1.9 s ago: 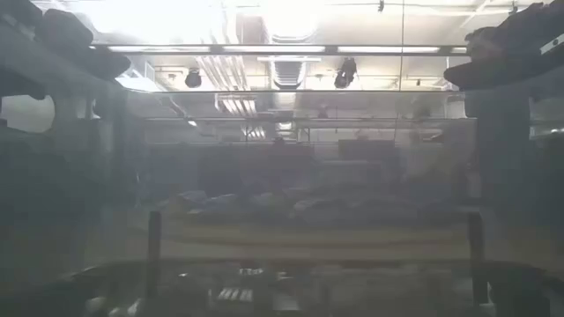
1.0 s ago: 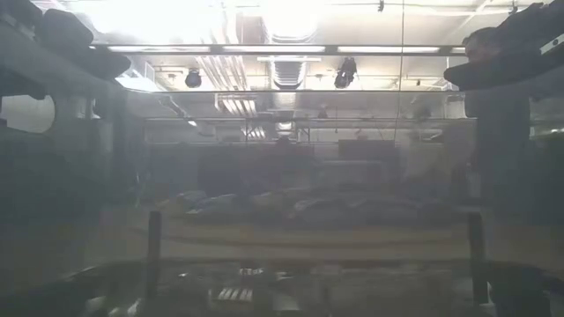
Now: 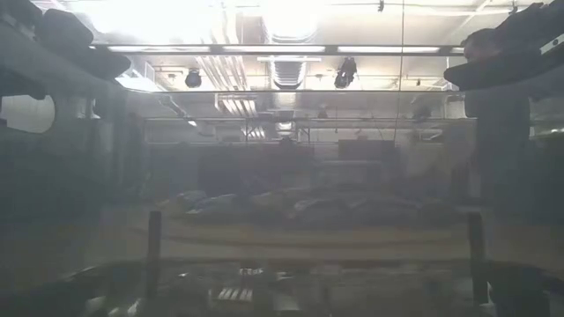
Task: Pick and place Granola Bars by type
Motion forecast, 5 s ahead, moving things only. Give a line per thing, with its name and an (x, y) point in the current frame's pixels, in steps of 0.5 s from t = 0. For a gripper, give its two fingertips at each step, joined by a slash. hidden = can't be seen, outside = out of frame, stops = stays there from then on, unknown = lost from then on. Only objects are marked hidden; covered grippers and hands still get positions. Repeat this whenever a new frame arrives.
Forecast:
robot's left gripper: (127, 67)/(127, 67) (127, 67)/(127, 67) (127, 67)/(127, 67) (133, 70)/(133, 70) (143, 34)/(143, 34) outside outside outside outside outside outside
robot's right gripper: (445, 76)/(445, 76) (445, 76)/(445, 76) (445, 75)/(445, 76) (445, 76)/(445, 76) (436, 59)/(436, 59) outside outside outside outside outside outside

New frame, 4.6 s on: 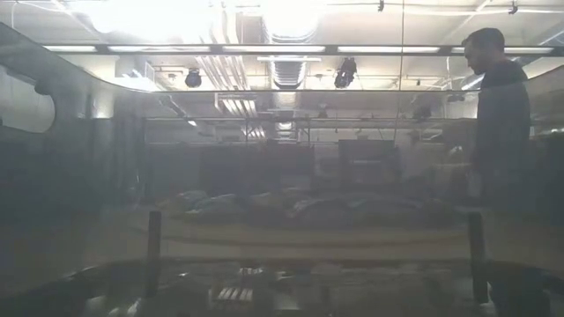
robot's right gripper: outside outside outside outside/(352, 21) (359, 68)/(346, 81) (353, 125)/(339, 131) (357, 173)/(342, 175) (352, 175)/(338, 177) (352, 188)/(338, 188) (366, 206)/(352, 205) (353, 205)/(345, 205)

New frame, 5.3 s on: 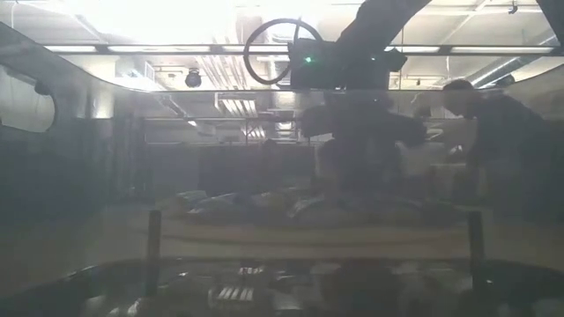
robot's right gripper: (359, 211)/(352, 211) (363, 218)/(359, 217) (332, 172)/(331, 172) (254, 75)/(254, 78) (207, 13)/(208, 17) outside outside outside outside stops

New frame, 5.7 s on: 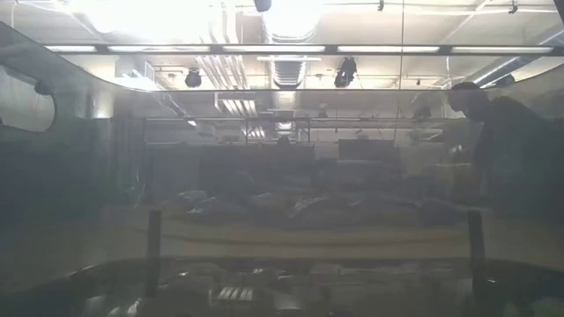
robot's left gripper: outside (104, 17)/(104, 15) (54, 76)/(52, 74) (32, 106)/(26, 98) (142, 24)/(139, 9) outside outside (199, 10)/outside (226, 80)/(232, 70) (237, 128)/(248, 124) (229, 161)/(240, 160)
robot's right gripper: outside outside outside outside (239, 7)/(243, 31) (277, 12)/(277, 30) (316, 21)/(316, 35) (336, 24)/(333, 51) outside/(350, 19) outside/(361, 2) outside/(376, 1)

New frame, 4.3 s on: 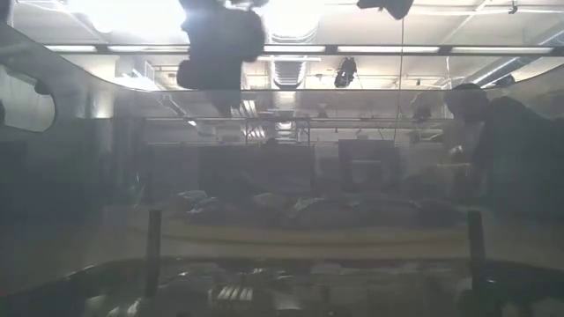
robot's left gripper: (228, 111)/(237, 104) (236, 151)/(247, 149) (232, 173)/(244, 172) (231, 185)/(245, 183) (225, 186)/(240, 185) (257, 154)/(271, 149) (267, 151)/(282, 144) (254, 155)/(268, 148) (247, 158)/(262, 152) (221, 167)/(248, 163) (228, 178)/(257, 173)
robot's right gripper: outside/(359, 5) outside/(373, 5) outside/(376, 1) outside/(375, 2) outside/(375, 2) outside/(375, 1) outside/(375, 1) outside/(374, 3) outside/(374, 3) outside/(373, 1) outside

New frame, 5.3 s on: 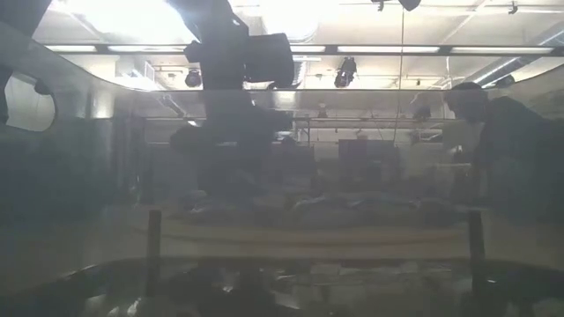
wrapped granola bar: (240, 203) (240, 203) (240, 203) (230, 150) (219, 85) (164, 46) (74, 73) (18, 113) hidden hidden hidden
robot's left gripper: (222, 187)/(251, 183) (229, 196)/(254, 192) (228, 205)/(243, 203) (234, 181)/(237, 181) (225, 92)/(227, 92) (163, 32)/(165, 30) (86, 85)/(89, 85) (39, 120)/(42, 120) (23, 125)/(40, 127) (74, 85)/(80, 83) (179, 3)/(179, 3)

